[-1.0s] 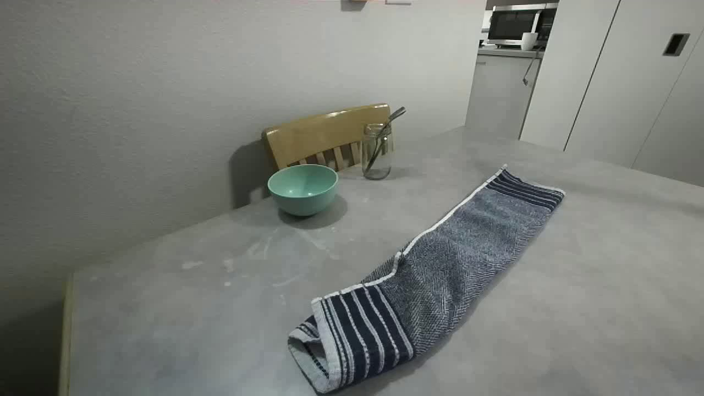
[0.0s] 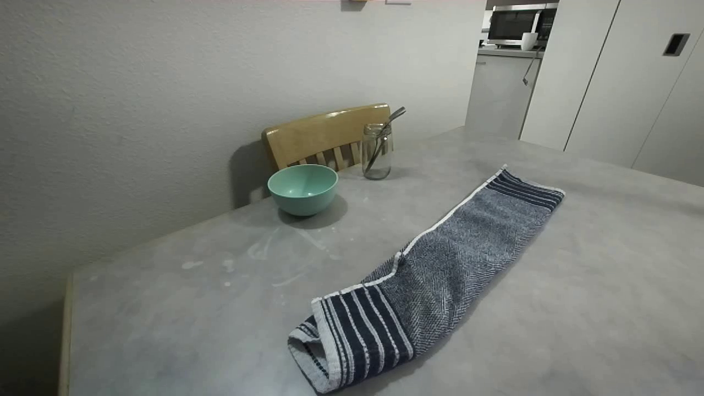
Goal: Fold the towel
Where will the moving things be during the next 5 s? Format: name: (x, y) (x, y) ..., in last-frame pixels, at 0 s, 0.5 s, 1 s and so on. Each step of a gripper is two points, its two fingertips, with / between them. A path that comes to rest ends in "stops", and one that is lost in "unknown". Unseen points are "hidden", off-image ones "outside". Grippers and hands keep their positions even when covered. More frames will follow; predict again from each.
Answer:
gripper: outside outside outside outside outside outside outside outside (689, 125)/(696, 134) (682, 122)/(688, 133) (649, 137)/(653, 149)

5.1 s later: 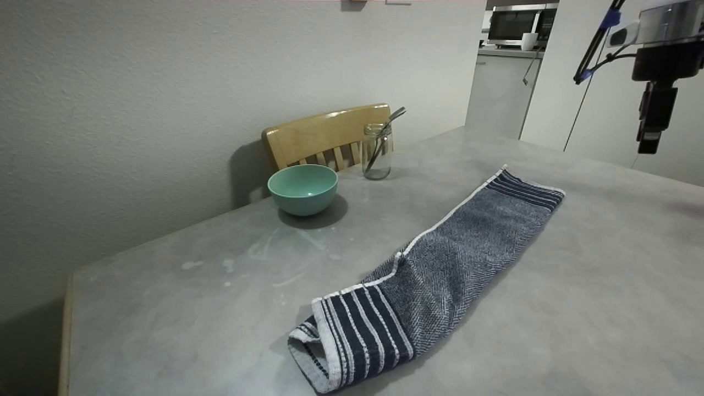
gripper: (643, 140)/(648, 152) (634, 143)/(638, 155) (625, 154)/(627, 166) (602, 167)/(603, 180) (596, 170)/(597, 184) (552, 180)/(546, 196) (543, 178)/(527, 193) (539, 176)/(523, 182) (538, 181)/(524, 184) (533, 182)/(520, 185) (519, 186)/(510, 189)

